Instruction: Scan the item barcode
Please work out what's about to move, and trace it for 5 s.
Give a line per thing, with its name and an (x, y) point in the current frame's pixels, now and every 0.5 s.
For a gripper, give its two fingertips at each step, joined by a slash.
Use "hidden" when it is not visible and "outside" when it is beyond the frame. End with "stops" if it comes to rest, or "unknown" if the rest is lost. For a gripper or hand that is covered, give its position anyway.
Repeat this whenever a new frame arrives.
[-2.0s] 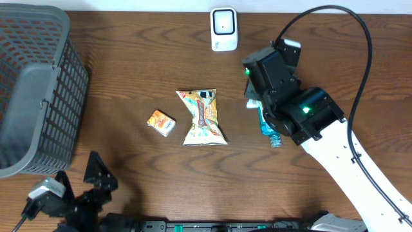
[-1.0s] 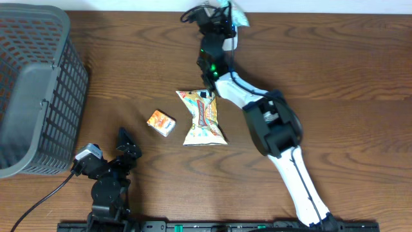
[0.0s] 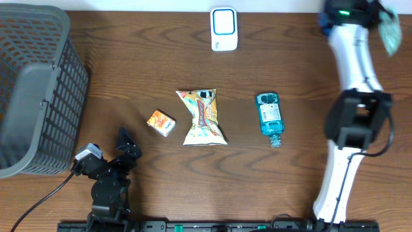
pale green packet: (389, 31) hidden hidden (409, 108) stops
blue mouthwash bottle: (270, 118) (270, 118) (270, 118) (270, 118) (270, 118) (270, 118) (270, 117) (270, 113) (265, 107) (254, 112) (254, 113)
robot's right gripper: (396, 23)/(397, 22) (409, 81)/outside (318, 39)/(353, 49) (284, 73)/(320, 81) (280, 110)/(313, 116) (262, 125)/(291, 130) (254, 129)/(281, 130) (265, 127)/(282, 127) (257, 103)/(273, 97) (244, 109)/(276, 107) (248, 109)/(267, 134)

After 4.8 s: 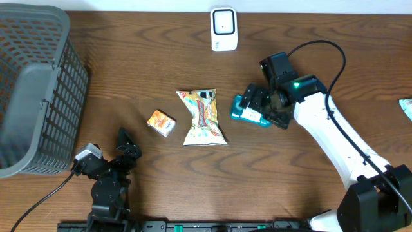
robot's right gripper: (243, 101)/(269, 117) (250, 102)/(252, 130) (265, 107)/(261, 128) (263, 92)/(274, 115) (253, 95)/(271, 117) (250, 107)/(268, 123) (257, 107)/(272, 121) (253, 104)/(268, 115) (259, 87)/(268, 94) (258, 84)/(275, 96) (245, 91)/(264, 103)

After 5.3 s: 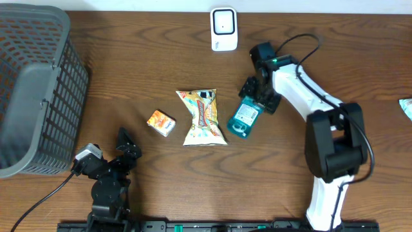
blue mouthwash bottle: (247, 115) (247, 116) (249, 109) (250, 101) (255, 96) (268, 98) (268, 67) (259, 14) (246, 17) (243, 19) (256, 19)
robot's right gripper: (245, 98)/(264, 109) (246, 103)/(260, 111) (247, 101)/(263, 108) (245, 77)/(263, 85) (254, 72)/(272, 82) (272, 76)/(289, 91) (279, 50)/(298, 64) outside/(270, 8) (236, 0)/(251, 8) outside/(251, 6) outside/(266, 4)

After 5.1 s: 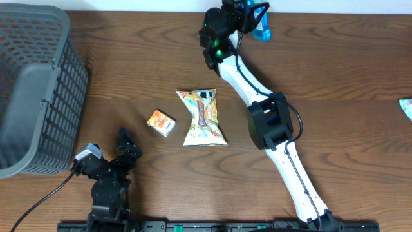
blue mouthwash bottle: (258, 19) (264, 16) (270, 12) (290, 16) (367, 51) hidden (403, 142) stops
robot's right gripper: (255, 0)/(267, 5) (245, 8)/(257, 10) (245, 10)/(256, 14) outside outside outside outside (283, 75)/(305, 82) (184, 91)/(215, 94) (188, 119)/(212, 115) (200, 114)/(203, 114)

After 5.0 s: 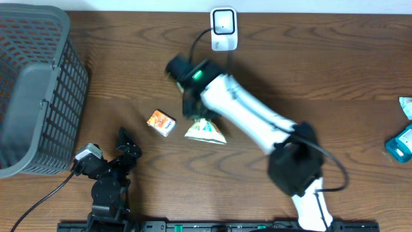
yellow and white snack bag: (202, 113) (193, 126) (191, 127) (191, 127) (189, 126) (200, 102) (215, 81) (258, 62) (317, 62) (280, 42) (229, 19)
small orange tissue pack: (161, 123) (161, 123) (161, 123) (160, 123) (154, 125) (148, 128) stops
robot's right gripper: (200, 114)/(203, 114) (225, 100)/(226, 100) (164, 114)/(197, 110) (191, 130)/(196, 129) (181, 138)/(181, 138) (198, 99)/(198, 99) (202, 87)/(202, 88) (251, 63)/(251, 63) (316, 66)/(317, 66) (285, 31)/(285, 31) outside

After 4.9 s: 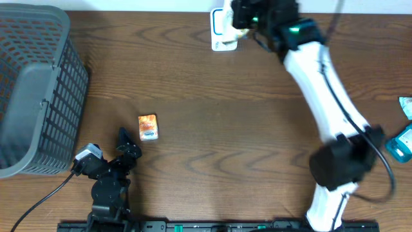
yellow and white snack bag: (230, 21) (225, 14) (223, 14) (295, 55) (367, 95) hidden (396, 93) stops
small orange tissue pack: (148, 128) (148, 128) (148, 128) (148, 128) (148, 128) (148, 128) (148, 128) (145, 128) (155, 128) (196, 123) (211, 120)
robot's right gripper: (235, 2)/(235, 2) outside outside (251, 22)/(252, 22) (377, 76)/(382, 78) (319, 53)/(347, 69) (187, 101)/(206, 99) (147, 129)/(161, 123) (150, 133)/(150, 133) (202, 119)/(202, 119) (215, 113)/(237, 113)

